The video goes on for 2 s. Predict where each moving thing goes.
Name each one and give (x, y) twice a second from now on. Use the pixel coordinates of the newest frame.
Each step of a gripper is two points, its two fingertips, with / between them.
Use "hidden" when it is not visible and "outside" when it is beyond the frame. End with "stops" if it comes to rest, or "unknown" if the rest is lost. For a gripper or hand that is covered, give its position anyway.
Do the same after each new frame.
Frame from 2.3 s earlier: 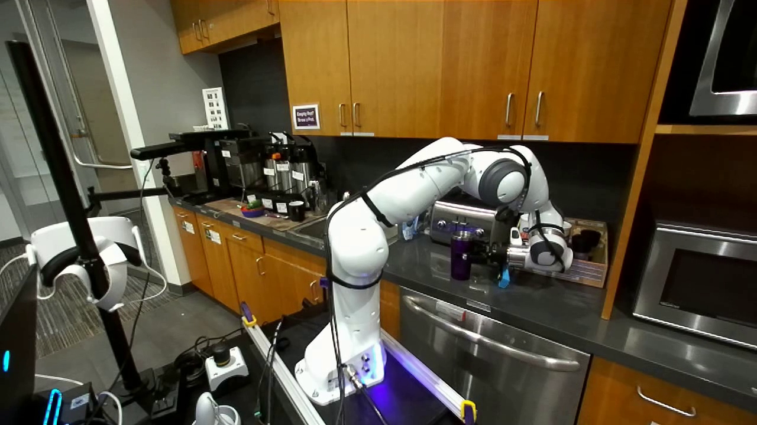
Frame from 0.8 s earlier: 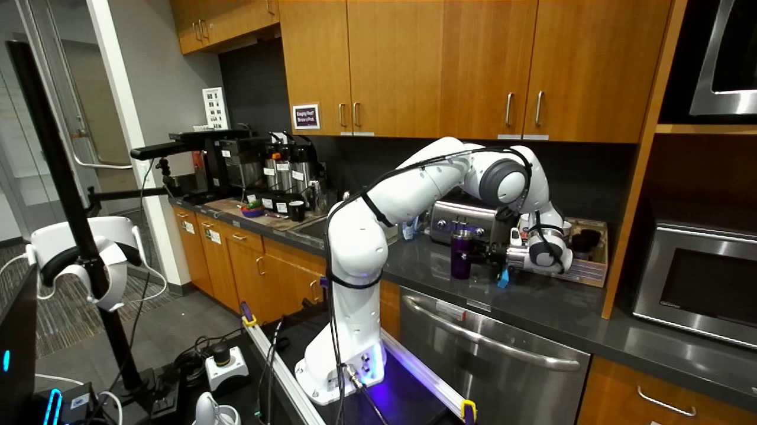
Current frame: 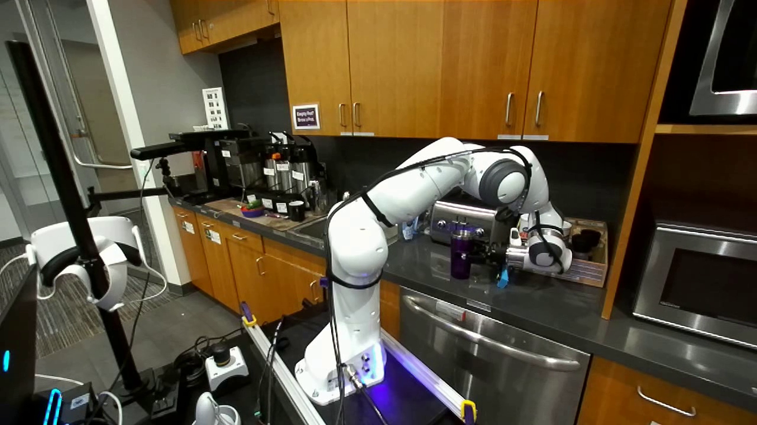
gripper: (459, 243)/(455, 254) (462, 244)/(457, 254) (466, 246)/(460, 256) (486, 255)/(476, 265) (486, 256)/(477, 265)

